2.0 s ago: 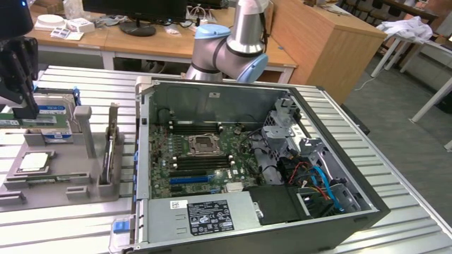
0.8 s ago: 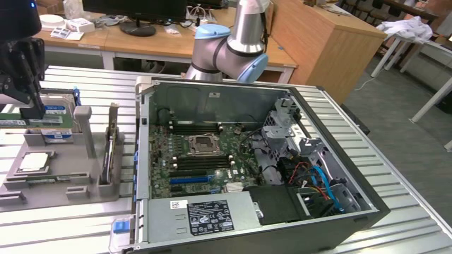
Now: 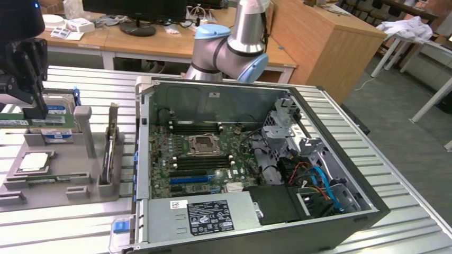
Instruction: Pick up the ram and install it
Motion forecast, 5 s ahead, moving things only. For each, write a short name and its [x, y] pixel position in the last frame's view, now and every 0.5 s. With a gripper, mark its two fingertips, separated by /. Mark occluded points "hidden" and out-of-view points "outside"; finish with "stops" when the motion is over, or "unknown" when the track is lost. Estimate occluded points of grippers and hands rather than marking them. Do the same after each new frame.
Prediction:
green RAM stick: [21, 121] [23, 121] [26, 121] [28, 121] [31, 121] [34, 121] [36, 121] [40, 121] [44, 121] [47, 121] [50, 121]
gripper: [39, 115]/[39, 115] [42, 115]/[41, 115] [44, 115]/[44, 115] [48, 115]/[47, 115] [50, 115]/[50, 116] [53, 115]/[52, 116] [55, 115]/[55, 116] [58, 115]/[58, 116] [62, 115]/[62, 116] [66, 115]/[66, 116] [69, 115]/[69, 116]

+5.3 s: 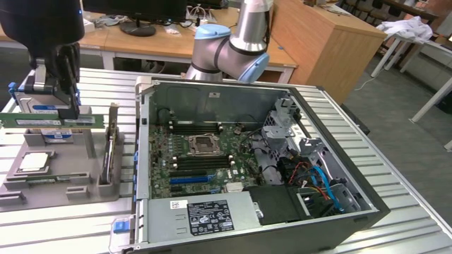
green RAM stick: [52, 121] [54, 121] [56, 121] [58, 121] [61, 121] [64, 121] [67, 121] [70, 121] [73, 121] [76, 121] [79, 121]
gripper: [70, 115]/[70, 116] [73, 115]/[73, 116] [75, 115]/[75, 116] [77, 115]/[76, 116] [79, 115]/[79, 116] [82, 115]/[81, 116] [84, 115]/[84, 116] [88, 115]/[88, 116] [91, 115]/[91, 116] [93, 115]/[93, 116] [96, 115]/[96, 116]

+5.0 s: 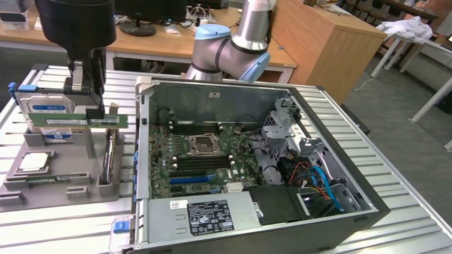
green RAM stick: [79, 121] [82, 121] [85, 121] [88, 121] [92, 121] [95, 121] [99, 120] [102, 120] [105, 120] [109, 120] [112, 120]
gripper: [96, 115]/[96, 116] [99, 115]/[99, 116] [101, 115]/[101, 116] [105, 115]/[105, 116] [108, 115]/[108, 116] [112, 115]/[111, 116] [115, 115]/[115, 116] [118, 115]/[118, 116] [121, 115]/[121, 116] [124, 115]/[124, 115] [127, 115]/[127, 115]

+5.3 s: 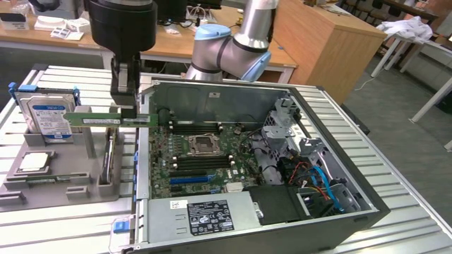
green RAM stick: [114, 120] [118, 120] [122, 120] [126, 120] [129, 120] [133, 120] [136, 119] [140, 119] [144, 119] [149, 119] [153, 119]
gripper: [129, 115]/[129, 115] [133, 115]/[133, 115] [137, 115]/[137, 115] [141, 115]/[141, 115] [144, 115]/[144, 115] [148, 115]/[148, 115] [151, 115]/[151, 115] [155, 115]/[155, 115] [159, 114]/[159, 115] [163, 114]/[163, 115] [169, 114]/[169, 115]

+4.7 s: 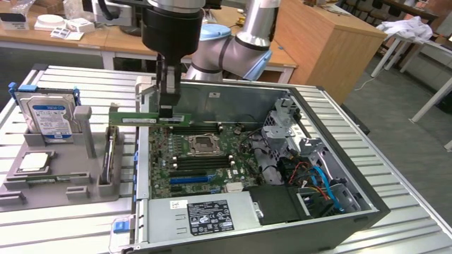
green RAM stick: [150, 119] [155, 119] [160, 119] [165, 119] [170, 119] [175, 119] [179, 119] [183, 119] [187, 119] [192, 119] [197, 119]
gripper: [164, 114]/[164, 115] [171, 114]/[171, 115] [175, 114]/[175, 115] [180, 115]/[180, 115] [184, 115]/[184, 115] [188, 115]/[188, 115] [192, 115]/[192, 115] [196, 115]/[196, 116] [201, 115]/[201, 116] [206, 115]/[206, 116] [211, 115]/[211, 116]

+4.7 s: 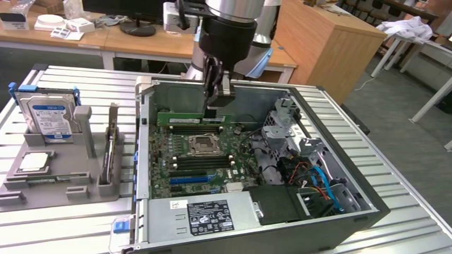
green RAM stick: [194, 119] [199, 119] [203, 119] [208, 120] [210, 120] [213, 120] [216, 120] stops
gripper: [208, 115]/[208, 116] [213, 115]/[213, 116] [217, 115]/[218, 116] [221, 115]/[221, 116] [224, 116]/[224, 116] [226, 116]/[227, 116] [229, 116]/[229, 116] stops

